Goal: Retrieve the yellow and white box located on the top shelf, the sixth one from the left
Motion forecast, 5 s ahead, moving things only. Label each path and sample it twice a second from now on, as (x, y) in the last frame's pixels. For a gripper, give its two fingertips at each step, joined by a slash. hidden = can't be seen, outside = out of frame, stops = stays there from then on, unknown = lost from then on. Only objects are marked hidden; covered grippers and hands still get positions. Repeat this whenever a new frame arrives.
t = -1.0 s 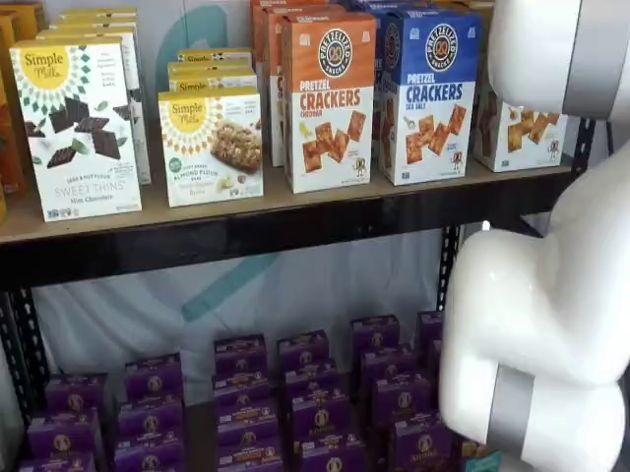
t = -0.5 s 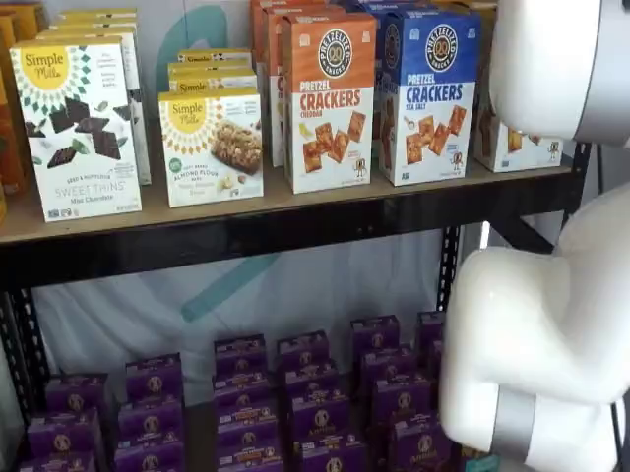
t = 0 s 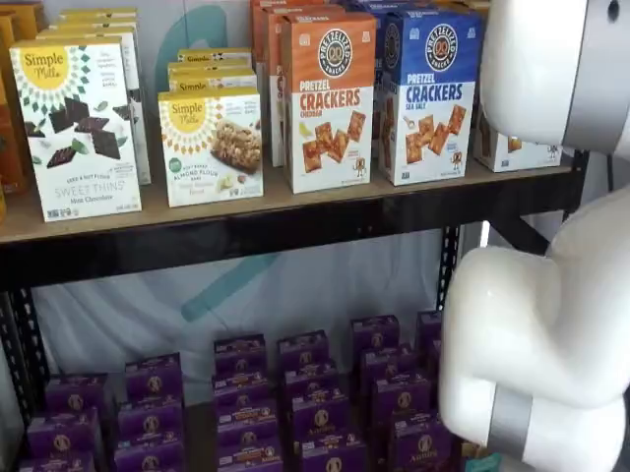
robot gripper: (514, 81)/(602, 81) (511, 76)/(600, 76) (512, 72)/(599, 72) (511, 60)/(594, 60) (510, 51)/(590, 51) (509, 48)/(588, 48) (510, 47)/(587, 47) (513, 47)/(584, 47) (517, 48)/(581, 48) stops

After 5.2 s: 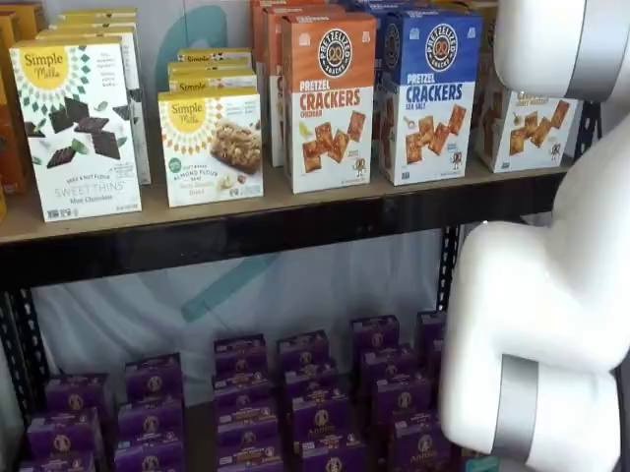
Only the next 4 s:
yellow and white pretzel crackers box: (534, 89) (534, 89) (539, 89) (544, 89) (548, 95) (542, 123) (537, 150) (529, 178) (520, 202)
robot gripper: (519, 49)/(581, 49) (519, 49)/(581, 49) (526, 49)/(588, 50) (533, 50)/(595, 52) (538, 56)/(601, 59) (534, 80)/(599, 83) (529, 104)/(597, 106) (526, 128)/(597, 130) (523, 149)/(597, 151)

